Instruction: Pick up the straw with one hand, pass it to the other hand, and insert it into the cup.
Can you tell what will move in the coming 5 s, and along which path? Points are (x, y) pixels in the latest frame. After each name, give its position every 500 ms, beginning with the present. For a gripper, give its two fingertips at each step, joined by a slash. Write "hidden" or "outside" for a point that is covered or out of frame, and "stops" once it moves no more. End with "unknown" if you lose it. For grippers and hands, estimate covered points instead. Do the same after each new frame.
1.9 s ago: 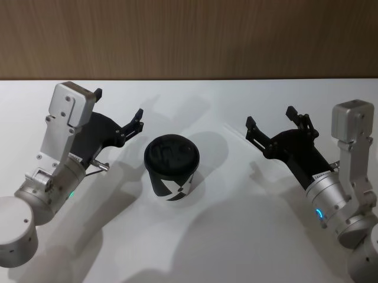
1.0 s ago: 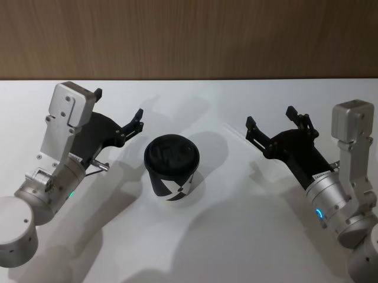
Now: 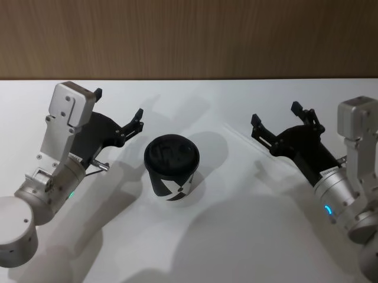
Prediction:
robot's right gripper: (255, 117)/(294, 104) (265, 122)/(302, 103) (269, 143)/(302, 121) (271, 160)/(299, 138) (272, 163)/(298, 142) (273, 166)/(298, 145) (271, 167)/(295, 145) (271, 168)/(291, 149) (275, 166)/(284, 157) (276, 169)/(280, 165) (276, 163)/(277, 162)

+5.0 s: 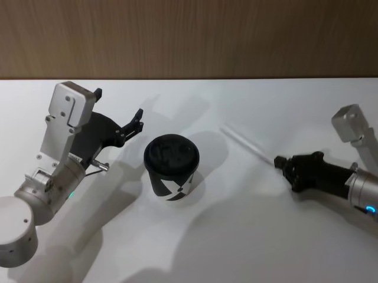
translucent white straw: (265, 153) (259, 108) (237, 67) (215, 49) (203, 45) (200, 45) stops
robot's left gripper: (100, 90)/(140, 111) (100, 90)/(140, 111) (100, 90)/(140, 111) (100, 90)/(140, 111) (100, 90)/(140, 111) (105, 84)/(144, 104) (112, 67)/(149, 87) (113, 47)/(146, 66) (119, 40)/(147, 55) (128, 33)/(152, 45) (140, 24)/(164, 38)
robot's right gripper: (276, 163)/(277, 162) (275, 124)/(276, 123) (253, 78)/(254, 77) (222, 55)/(223, 54) (212, 56)/(213, 55) (210, 56)/(211, 55) stops

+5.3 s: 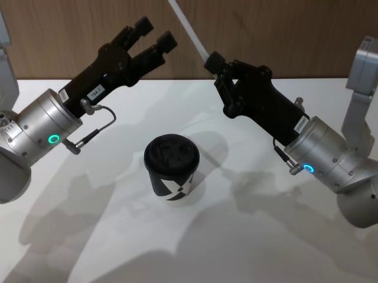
translucent white straw: (198, 45) (198, 45) (198, 45) (198, 45) (198, 45) (198, 45) (197, 45) (192, 47) (186, 50) (180, 52) (170, 57)
robot's left gripper: (148, 20)/(171, 35) (159, 15)/(180, 31) (163, 9)/(182, 23) (171, 5)/(190, 17) (179, 2)/(196, 14) (184, 1)/(193, 7) (181, 3)/(184, 5) (176, 4)/(178, 5) (175, 6)/(176, 6) (176, 23)/(177, 24) (170, 38)/(171, 39)
robot's right gripper: (209, 57)/(210, 56) (209, 57)/(210, 56) (209, 57)/(210, 56) (209, 57)/(210, 56) (209, 57)/(210, 56) (209, 57)/(210, 56) (209, 57)/(210, 56) (208, 57)/(210, 55) (199, 61)/(214, 47) (192, 67)/(221, 42) (191, 69)/(223, 41)

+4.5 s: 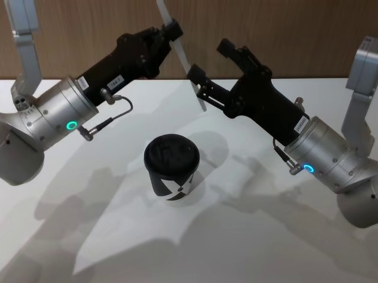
translucent white straw: (180, 52) (170, 57) (161, 61) (161, 67) (166, 71) (171, 74) (174, 79) (176, 84) (178, 90) (187, 114) (193, 129)
robot's left gripper: (176, 23)/(177, 24) (170, 38)/(171, 39) (162, 43)/(163, 43) (163, 51)/(164, 52) (168, 55)/(169, 56) (173, 58)/(174, 58) (177, 62)/(178, 63) (178, 65)/(179, 66) (181, 72)/(182, 72) (181, 75)/(185, 79) (169, 73)/(183, 86)

